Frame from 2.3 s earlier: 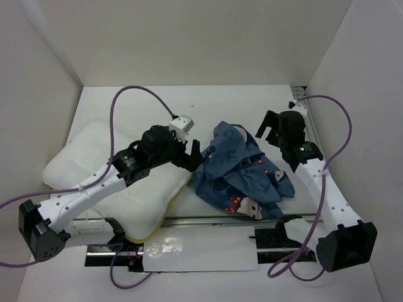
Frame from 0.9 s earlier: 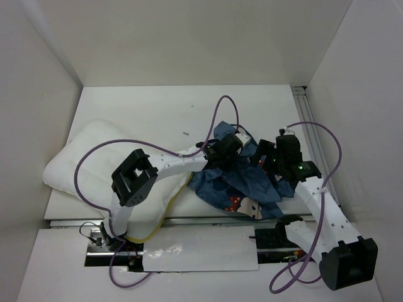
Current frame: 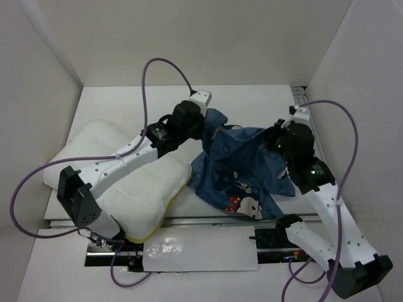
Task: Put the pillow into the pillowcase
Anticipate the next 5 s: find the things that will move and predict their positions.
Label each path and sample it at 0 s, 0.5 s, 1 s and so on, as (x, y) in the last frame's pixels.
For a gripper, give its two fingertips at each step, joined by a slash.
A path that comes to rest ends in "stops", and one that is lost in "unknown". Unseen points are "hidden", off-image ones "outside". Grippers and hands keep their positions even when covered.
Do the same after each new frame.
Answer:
blue cartoon-print pillowcase: (241, 167) (253, 124) (259, 102) (259, 61) (256, 30) (242, 71) (233, 112) (243, 129) (252, 140) stops
robot's left gripper: (205, 127)/(205, 127) (148, 59)/(148, 59) (138, 35)/(138, 35) (177, 53)/(177, 53) (98, 15)/(98, 15) (73, 4)/(73, 4) outside (192, 69)/(192, 69) (191, 68)/(208, 67) (188, 89)/(207, 92) (196, 154)/(213, 158)
robot's right gripper: (265, 132)/(265, 132) (334, 58)/(334, 58) (352, 7)/(352, 7) (292, 7)/(292, 7) outside outside outside (296, 66)/(296, 66) (310, 69)/(321, 71) (268, 79)/(281, 74) (254, 137)/(273, 143)

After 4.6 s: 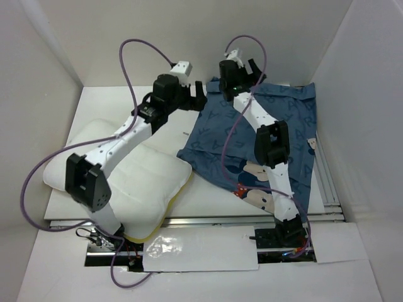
white pillow with yellow edge: (118, 179) (118, 179) (118, 179) (118, 179) (117, 179) (118, 179) (118, 179) (119, 179) (120, 178) (130, 173) (144, 169)
blue cartoon-print pillowcase: (253, 142) (253, 142) (254, 142) (257, 138) (242, 145) stops
robot's left gripper: (188, 97)/(207, 101) (200, 155)/(218, 158) (207, 149)/(224, 150) (216, 130)/(232, 127) (209, 122)/(223, 117) (194, 93)/(211, 91) (153, 163)/(174, 163) (154, 191)/(175, 193) (162, 190)/(162, 190) (171, 181)/(171, 181) (186, 177)/(186, 177)
robot's right gripper: (251, 81)/(267, 75) (254, 144)/(273, 151) (260, 157)/(278, 167) (232, 182)/(248, 184) (182, 186)/(190, 184) (190, 158)/(207, 152) (220, 149)/(239, 146) (217, 156)/(234, 150) (227, 154)/(229, 154) (228, 146)/(228, 146) (228, 143)/(229, 143)

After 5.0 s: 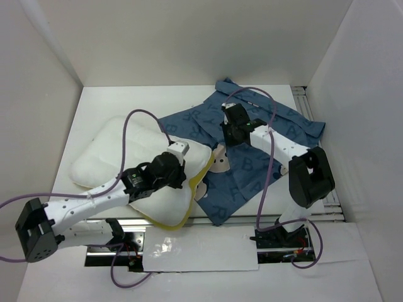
white pillow with yellow edge: (144, 169) (142, 169) (135, 167) (146, 166) (153, 160) (165, 146) (164, 144) (164, 144) (165, 141) (173, 130) (186, 132)
blue cartoon-print pillowcase: (240, 147) (240, 147) (240, 145) (240, 145) (241, 145) (245, 147) (244, 147) (244, 147) (246, 146) (248, 144) (252, 146)
robot's left gripper: (185, 176)/(185, 176) (185, 182)/(185, 182) (176, 180)/(176, 180) (183, 171)/(183, 171) (195, 169)/(195, 169) (211, 137)/(211, 137) (207, 142)/(224, 147) (191, 166)/(205, 182) (196, 176)/(198, 179) (205, 160)/(205, 160) (222, 159)/(222, 159)
robot's right gripper: (228, 143)/(229, 143) (234, 143)/(234, 143) (238, 134)/(238, 134) (231, 134)/(231, 134) (227, 132)/(227, 132) (225, 133)/(225, 133) (228, 132)/(228, 132) (230, 135)/(230, 135) (229, 138)/(229, 138) (226, 140)/(226, 140) (224, 140)/(224, 140)

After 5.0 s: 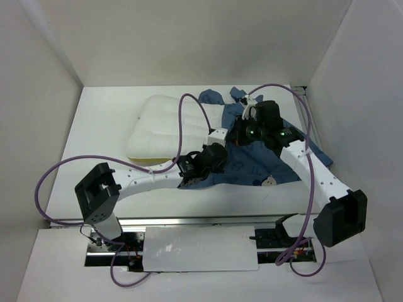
white pillow with yellow edge: (186, 132) (184, 135) (184, 135) (187, 140) (180, 150) (182, 156) (183, 161) (184, 162) (184, 162) (184, 159) (177, 156)
blue cartoon-print pillowcase: (253, 146) (252, 147) (252, 147) (251, 150) (247, 154) (246, 156) (247, 158) (248, 159) (249, 159) (250, 157) (243, 154)
robot's left gripper: (221, 159)/(223, 160) (184, 161)/(205, 166) (179, 137)/(198, 137) (189, 141)/(189, 141) (184, 146)/(184, 146) (190, 154)/(190, 154) (187, 158)/(199, 152) (170, 140)/(189, 132) (172, 142)/(191, 136) (186, 137)/(186, 137) (179, 132)/(179, 132)
robot's right gripper: (225, 140)/(225, 140) (227, 146)/(227, 146) (226, 148)/(226, 148) (222, 144)/(222, 144) (210, 149)/(210, 149) (202, 153)/(208, 152) (221, 145)/(242, 143) (213, 117)/(231, 114) (213, 123)/(222, 121) (217, 122)/(217, 122) (200, 113)/(200, 113)

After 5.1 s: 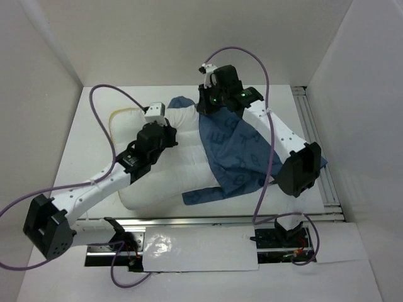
white pillow with yellow edge: (175, 156) (167, 151) (169, 152) (173, 166) (172, 164) (168, 154) (165, 144) (168, 142) (170, 137) (171, 136) (177, 136)
blue cartoon-print pillowcase: (242, 153) (233, 152) (229, 157) (232, 166) (230, 164) (225, 149) (222, 135) (224, 131) (226, 127) (227, 127) (229, 131)
robot's left gripper: (176, 129)/(176, 129) (173, 126)/(173, 126) (167, 131)/(167, 131) (163, 138)/(176, 130) (151, 147)/(172, 141) (154, 163)/(175, 163) (155, 166)/(176, 170) (163, 165)/(173, 169) (172, 159)/(172, 159) (174, 155)/(174, 155) (177, 155)/(177, 155)
robot's right gripper: (197, 110)/(197, 110) (172, 121)/(172, 121) (177, 126)/(177, 126) (184, 135)/(187, 134) (198, 140)/(216, 134) (212, 167)/(231, 163) (204, 134)/(221, 131) (213, 136)/(231, 132) (220, 160)/(236, 154) (229, 155)/(233, 154) (213, 157)/(213, 157)

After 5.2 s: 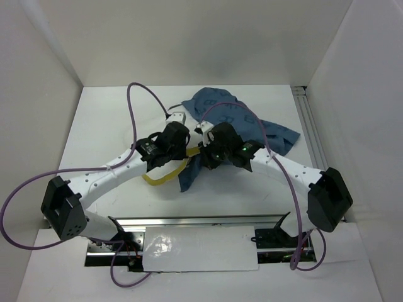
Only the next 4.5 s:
white pillow with yellow edge: (179, 137) (190, 148) (195, 154) (194, 154) (193, 152) (191, 150) (183, 146) (182, 143) (183, 139) (187, 140)
blue cartoon-print pillowcase: (229, 132) (236, 158) (240, 171) (241, 171) (241, 171) (239, 170) (235, 168) (230, 152) (225, 132) (227, 133)
robot's left gripper: (184, 151)/(184, 151) (186, 159)/(186, 159) (168, 172)/(189, 171) (169, 135)/(189, 133) (188, 137)/(189, 137) (188, 135)/(188, 135) (187, 127)/(187, 127) (186, 128)/(186, 128) (187, 130)/(187, 130) (186, 126)/(186, 126)
robot's right gripper: (200, 164)/(200, 164) (189, 172)/(189, 172) (192, 178)/(203, 163) (213, 114)/(232, 111) (214, 122)/(226, 118) (222, 117)/(222, 117) (199, 110)/(199, 110) (179, 106)/(179, 106) (165, 110)/(165, 110) (161, 113)/(161, 113)

